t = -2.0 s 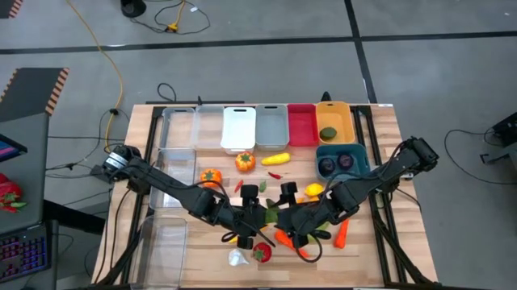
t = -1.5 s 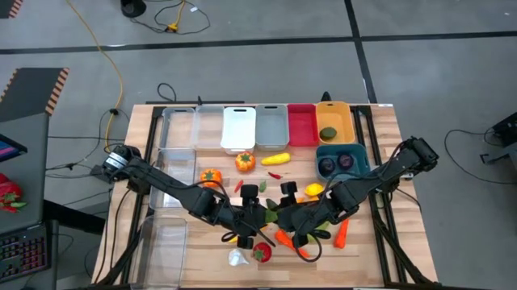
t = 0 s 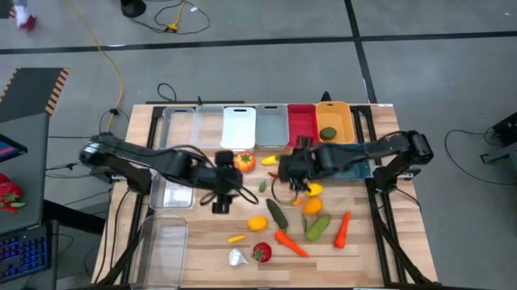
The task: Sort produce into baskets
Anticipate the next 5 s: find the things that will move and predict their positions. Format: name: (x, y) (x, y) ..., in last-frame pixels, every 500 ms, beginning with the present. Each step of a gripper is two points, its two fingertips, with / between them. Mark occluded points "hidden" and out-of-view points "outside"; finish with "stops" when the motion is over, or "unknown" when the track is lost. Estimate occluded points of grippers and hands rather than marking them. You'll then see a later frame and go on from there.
robot's left gripper: (241, 175)/(240, 192) (215, 158)/(217, 175) (210, 162)/(213, 177) (212, 165)/(215, 179) stops
robot's right gripper: (291, 163)/(293, 153) (299, 138)/(302, 129) (302, 128)/(306, 119) (311, 120)/(316, 110) (314, 124)/(320, 111) (318, 164)/(321, 151) (322, 215)/(320, 199) (320, 234)/(316, 219) stops

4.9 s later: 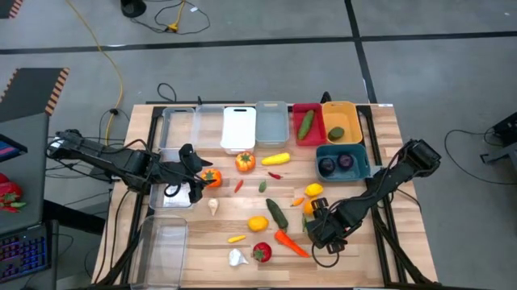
robot's left gripper: (213, 165)/(217, 179) (213, 165)/(217, 179) (213, 165)/(217, 179) (213, 165)/(217, 179) (213, 165)/(217, 179) (213, 165)/(217, 179) (213, 165)/(217, 179) (213, 163)/(217, 177) (214, 163)/(218, 177) (214, 160)/(219, 182) (217, 149)/(222, 171)
robot's right gripper: (321, 236)/(317, 222) (320, 234)/(317, 225) (308, 234)/(306, 224) (295, 185)/(293, 176) (305, 136)/(306, 127) (312, 120)/(316, 110) stops

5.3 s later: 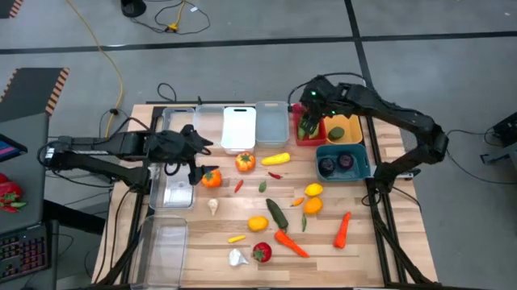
orange bell pepper: (211, 178) (211, 178) (211, 178) (211, 178) (211, 178) (211, 178) (212, 176) (214, 179) hidden (170, 251) (170, 251)
robot's left gripper: (214, 145)/(218, 166) (220, 167)/(218, 189) (221, 163)/(224, 183) (212, 164)/(214, 183) (211, 164)/(213, 183) (212, 166)/(214, 184) (212, 169)/(213, 184) (218, 166)/(220, 181) (199, 203)/(201, 221) (173, 232)/(178, 251) (164, 238)/(169, 257)
robot's right gripper: (302, 116)/(309, 105) (305, 132)/(312, 122) (292, 153)/(297, 141) (286, 170)/(290, 157) (280, 180)/(282, 167) (279, 185)/(281, 171) stops

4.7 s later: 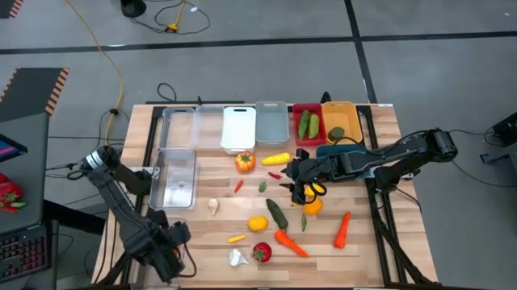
orange bell pepper: (170, 251) (170, 251) (169, 248) (166, 243) (165, 239) stops
robot's left gripper: (166, 237)/(171, 256) (164, 237)/(170, 258) (164, 235)/(171, 259) (193, 222)/(196, 246) (224, 209)/(226, 233) (255, 219)/(252, 244) (267, 237)/(261, 260) (267, 243)/(261, 266) (267, 239)/(261, 262) (266, 238)/(261, 256) (263, 238)/(259, 254)
robot's right gripper: (279, 185)/(282, 172) (279, 185)/(282, 172) (280, 185)/(282, 172) (280, 188)/(282, 174) (295, 198)/(295, 184) stops

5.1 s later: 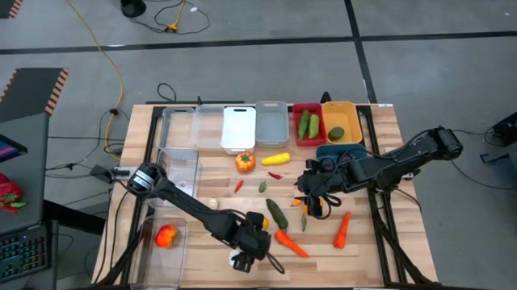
robot's left gripper: (261, 238)/(256, 255) (233, 238)/(230, 256) (195, 254)/(198, 273) (172, 270)/(179, 288) (162, 276)/outside (156, 269)/(163, 286) (158, 266)/(167, 287) (167, 261)/(177, 283) (194, 245)/(203, 267) (226, 244)/(233, 267) (233, 241)/(240, 262)

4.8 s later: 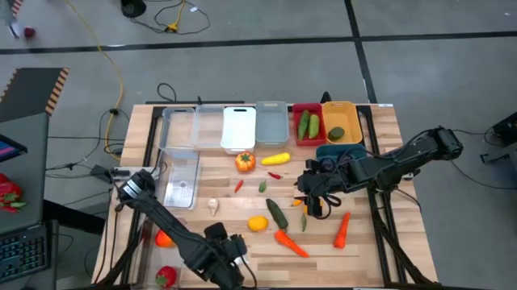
white garlic bulb: (238, 258) (238, 258) hidden hidden hidden hidden hidden hidden (201, 102) (181, 108) (171, 112)
robot's left gripper: (229, 243)/(237, 265) (234, 244)/(242, 265) (232, 244)/(241, 264) (231, 246)/(241, 264) (234, 250)/(239, 261) (236, 244)/(239, 256) (237, 189)/(239, 202) (215, 113)/(221, 124) (198, 91)/(206, 100) (176, 108)/(183, 115) (169, 109)/(178, 116)

